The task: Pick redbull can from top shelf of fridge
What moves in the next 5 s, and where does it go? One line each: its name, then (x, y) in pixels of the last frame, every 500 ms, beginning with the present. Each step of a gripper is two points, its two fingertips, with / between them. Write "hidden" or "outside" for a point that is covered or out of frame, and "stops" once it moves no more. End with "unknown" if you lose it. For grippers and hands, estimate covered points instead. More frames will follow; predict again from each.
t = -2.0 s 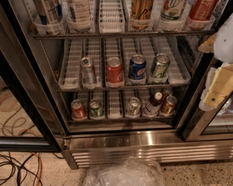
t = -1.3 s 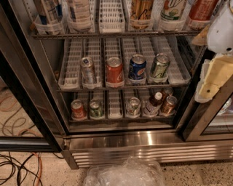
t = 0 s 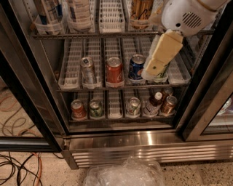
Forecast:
robot gripper with yellow fingers: (146, 77)/(149, 20) (136, 78)/(142, 21) (125, 77)/(131, 21) (96, 66)/(113, 12) (65, 55)/(98, 4) (44, 45)/(86, 2) (23, 36)/(75, 0) (20, 38)/(71, 1) (8, 48)/(54, 6) (0, 57)/(42, 12) (0, 55)/(47, 13)

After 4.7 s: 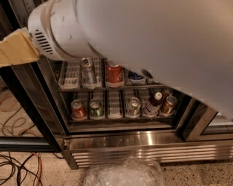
robot gripper with yellow fingers: (0, 58)/(43, 12) (0, 54)/(49, 13) (3, 58)/(67, 30) (20, 64)/(89, 39) (37, 69)/(110, 48) (20, 70)/(98, 47) (25, 67)/(102, 43) (34, 61)/(107, 36) (43, 53)/(111, 30) (36, 50)/(100, 24) (24, 47)/(90, 19)

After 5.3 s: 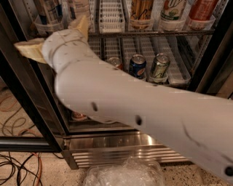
robot gripper with yellow fingers: (16, 45)/(84, 16) (0, 41)/(50, 13) (0, 38)/(47, 14) (0, 33)/(50, 12) (0, 28)/(51, 10) (0, 29)/(60, 15) (0, 33)/(66, 23) (0, 33)/(61, 22) (0, 34)/(55, 21) (0, 20)/(49, 7) (0, 17)/(48, 7)

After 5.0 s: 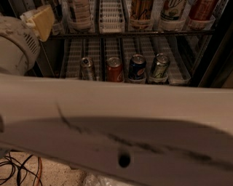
robot gripper with yellow fingers: (0, 17)/(48, 7) (5, 19)/(55, 13) (16, 21)/(61, 16) (24, 22)/(65, 18) (29, 22)/(68, 19) (30, 19)/(69, 15) (31, 13)/(67, 8) (33, 11)/(66, 7) (35, 10)/(64, 7) (36, 10)/(61, 7) (38, 9)/(58, 7)

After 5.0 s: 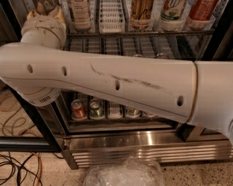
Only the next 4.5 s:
silver and blue Red Bull can: (48, 12) (46, 4) hidden hidden hidden hidden hidden (99, 23) (104, 38) (110, 53)
robot gripper with yellow fingers: (38, 9)/(58, 7) (35, 2)/(57, 2) outside outside outside outside outside (86, 31)/(112, 24) (90, 43)/(117, 35) (95, 56)/(122, 46)

